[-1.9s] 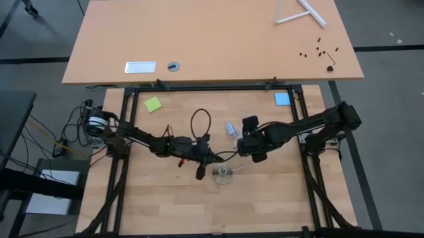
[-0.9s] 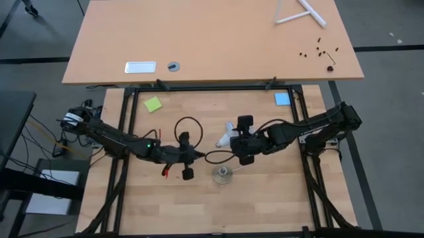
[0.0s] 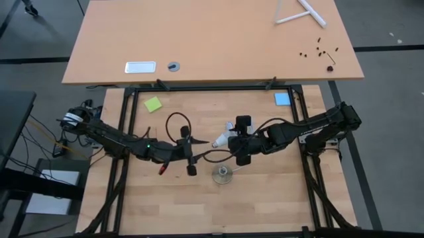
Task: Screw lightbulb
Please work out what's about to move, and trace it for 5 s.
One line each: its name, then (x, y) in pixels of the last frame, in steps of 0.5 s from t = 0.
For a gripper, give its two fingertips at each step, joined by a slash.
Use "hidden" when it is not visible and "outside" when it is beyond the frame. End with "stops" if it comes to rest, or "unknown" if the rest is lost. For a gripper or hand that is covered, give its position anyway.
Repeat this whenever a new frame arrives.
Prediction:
white lightbulb: (223, 139) (221, 139) (221, 139) (220, 140) (215, 140) (192, 141) (169, 141) (154, 159) (166, 177) (181, 165) (184, 149)
robot's left gripper: (209, 143)/(211, 151) (211, 143)/(213, 155) (211, 140)/(215, 152) (212, 143)/(213, 147) (210, 141)/(212, 145) (208, 140)/(208, 141) (205, 144)/(205, 144) (197, 141)/(197, 141) (191, 143)/(191, 143) (191, 149)/(191, 149) (190, 152)/(192, 156)

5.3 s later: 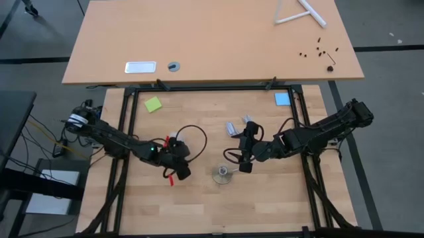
white lightbulb: (175, 141) (158, 147) (154, 167) (166, 178) hidden hidden hidden hidden hidden hidden hidden
robot's left gripper: (188, 154)/(191, 161) (177, 160)/(182, 168) (188, 161)/(191, 171) (182, 162)/(187, 172) (189, 167)/(189, 179) (179, 168)/(175, 179) (175, 174)/(171, 186) (179, 167)/(175, 179) (180, 172)/(177, 184) (187, 167)/(184, 179) (195, 164)/(193, 176)

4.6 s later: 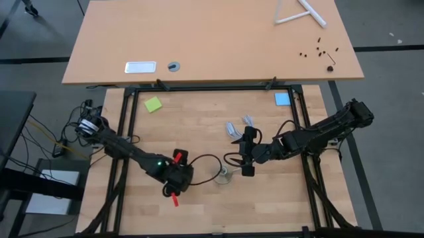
white lightbulb: hidden hidden hidden (190, 157) (189, 148) (191, 152) (194, 157) (199, 154) (199, 152) stops
robot's left gripper: (187, 166)/(185, 177) (194, 164)/(192, 175) (187, 164)/(185, 174) (185, 159)/(185, 168) (183, 150)/(185, 158) (184, 153)/(186, 161) (188, 154)/(190, 161) (194, 153)/(196, 158) (195, 152)/(196, 157) (195, 146)/(196, 152) (198, 149)/(198, 155)
robot's right gripper: (230, 159)/(232, 143) (230, 159)/(232, 143) (231, 160)/(232, 145) (231, 160)/(231, 145) (230, 161)/(230, 145) (230, 161)/(231, 145) (229, 161)/(230, 145) (229, 161)/(230, 145) (228, 161)/(228, 146) (224, 160)/(225, 144) (222, 159)/(223, 142)

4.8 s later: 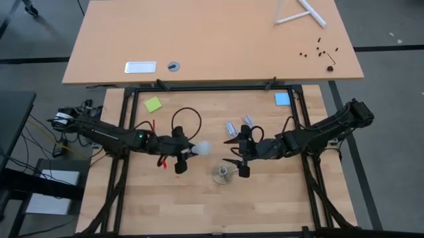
white lightbulb: (201, 149) (201, 150) (202, 151) (203, 152) (205, 152) (207, 153) (209, 156) stops
robot's left gripper: (196, 148)/(197, 154) (199, 150)/(199, 156) (200, 150)/(200, 156) (201, 150)/(201, 156) (203, 150)/(203, 156) (204, 150)/(204, 157) (206, 153)/(206, 160) (207, 156)/(206, 162) stops
robot's right gripper: (222, 159)/(224, 143) (221, 158)/(222, 142) (220, 157)/(222, 139) (219, 152)/(222, 134) (220, 155)/(221, 138) (220, 157)/(222, 139) (219, 162)/(220, 145) (212, 167)/(212, 150) (210, 167)/(210, 150) (210, 165)/(211, 152) (211, 164)/(211, 154)

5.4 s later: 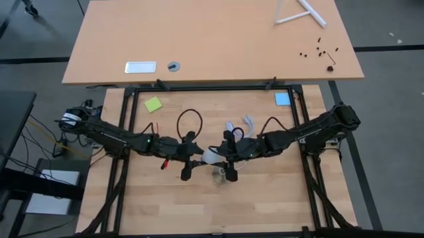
white lightbulb: (211, 157) (207, 157) (205, 158) (201, 156) (199, 156) (199, 157) (199, 158) (197, 155) (207, 158) (222, 167) (225, 167)
robot's left gripper: (209, 155)/(209, 163) (209, 154)/(208, 163) (208, 153)/(207, 166) (204, 149)/(203, 164) (202, 150)/(200, 165) (202, 151)/(200, 165) (203, 151)/(200, 166) (201, 150)/(199, 164) (206, 150)/(204, 162) (225, 162)/(223, 175) (227, 163)/(226, 175)
robot's right gripper: (210, 164)/(210, 154) (212, 164)/(212, 153) (215, 161)/(214, 150) (222, 157)/(222, 146) (223, 158)/(223, 147) (224, 158)/(224, 147) (224, 159)/(224, 148) (227, 159)/(227, 149) (231, 163)/(231, 152) (241, 158)/(241, 148) (241, 158)/(242, 148)

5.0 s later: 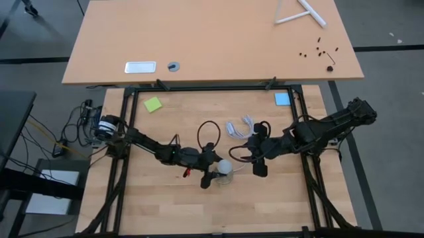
robot's right gripper: (241, 158)/(242, 148) (241, 158)/(242, 147) (241, 154)/(241, 149) (238, 152)/(238, 152) (234, 155)/(234, 154) (234, 155)/(234, 155) (229, 155)/(229, 155) (230, 153)/(230, 153) (227, 152)/(227, 151) (224, 159)/(223, 159) (224, 153)/(224, 153)

